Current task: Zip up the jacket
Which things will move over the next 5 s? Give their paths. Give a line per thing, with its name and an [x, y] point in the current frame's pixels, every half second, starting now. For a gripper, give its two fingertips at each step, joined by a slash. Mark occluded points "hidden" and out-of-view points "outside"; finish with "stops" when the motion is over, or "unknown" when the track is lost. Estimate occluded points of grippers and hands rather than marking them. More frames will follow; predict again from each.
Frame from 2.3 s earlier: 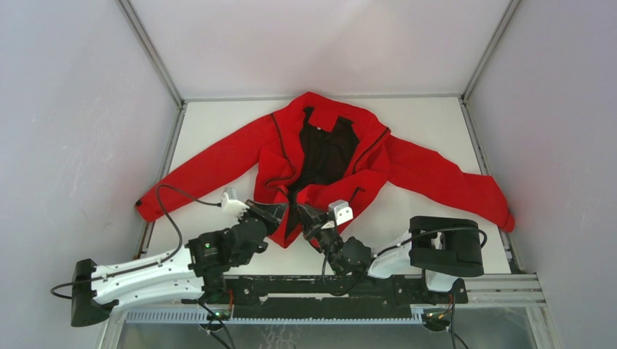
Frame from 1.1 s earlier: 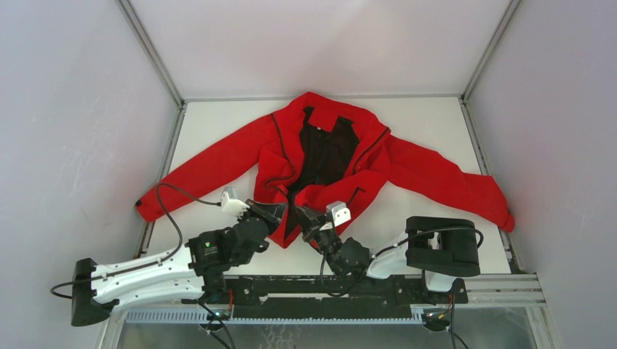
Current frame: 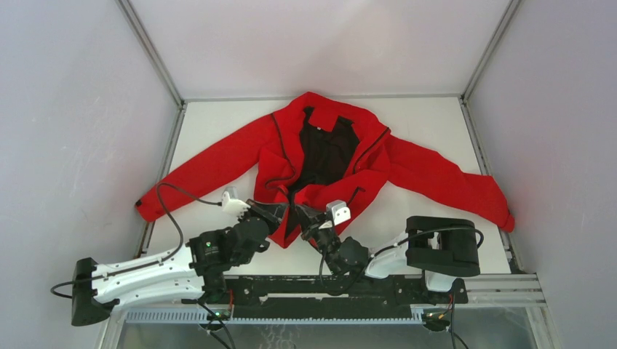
robot's left gripper: [285, 203]/[285, 203] [285, 204]/[285, 204] [277, 198]/[277, 198] [296, 237]/[296, 237] [280, 221]/[280, 221] [283, 205]/[283, 205] [283, 200]/[283, 200] [276, 195]/[276, 195] stops
robot's right gripper: [298, 203]/[298, 203] [298, 202]/[298, 202] [309, 191]/[309, 191] [361, 221]/[361, 221] [354, 226]/[354, 226] [321, 226]/[321, 226] [309, 210]/[309, 210] [300, 202]/[300, 202] [294, 192]/[294, 192] [288, 194]/[288, 194] [287, 193]/[287, 193]

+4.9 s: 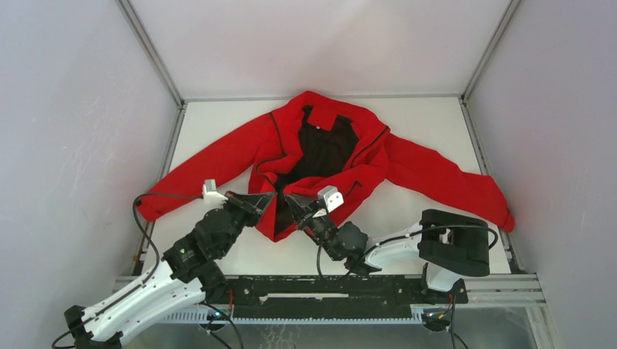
robot's left gripper: [272, 193]/[272, 193] [272, 193]/[272, 193] [272, 193]/[272, 193] [269, 192]/[269, 192] [269, 192]/[269, 192] [269, 192]/[269, 192] [269, 192]/[269, 192] [270, 193]/[270, 193] [272, 193]/[272, 193] [281, 194]/[281, 194] [290, 205]/[290, 205]
robot's right gripper: [287, 193]/[287, 193] [286, 193]/[286, 193] [285, 193]/[285, 193] [285, 196]/[285, 196] [284, 194]/[284, 194] [283, 193]/[283, 193] [282, 192]/[282, 192] [281, 191]/[281, 191] [278, 187]/[278, 187] [281, 182]/[281, 182] [294, 193]/[294, 193]

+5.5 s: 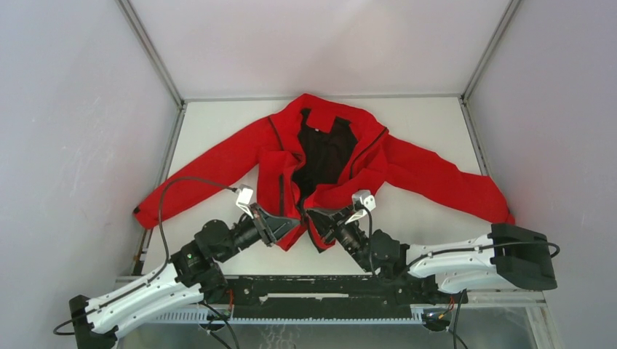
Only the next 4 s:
robot's left gripper: [299, 220]/[299, 220] [305, 230]/[305, 230] [306, 233]/[306, 233] [309, 238]/[309, 238] [311, 241]/[311, 241] stops
robot's right gripper: [308, 208]/[308, 208] [313, 218]/[313, 218] [317, 223]/[318, 223] [321, 227]/[324, 226] [328, 231]/[333, 229] [337, 235]/[344, 228] [326, 270]/[329, 251] [314, 264]/[317, 249] [313, 261]/[314, 249]

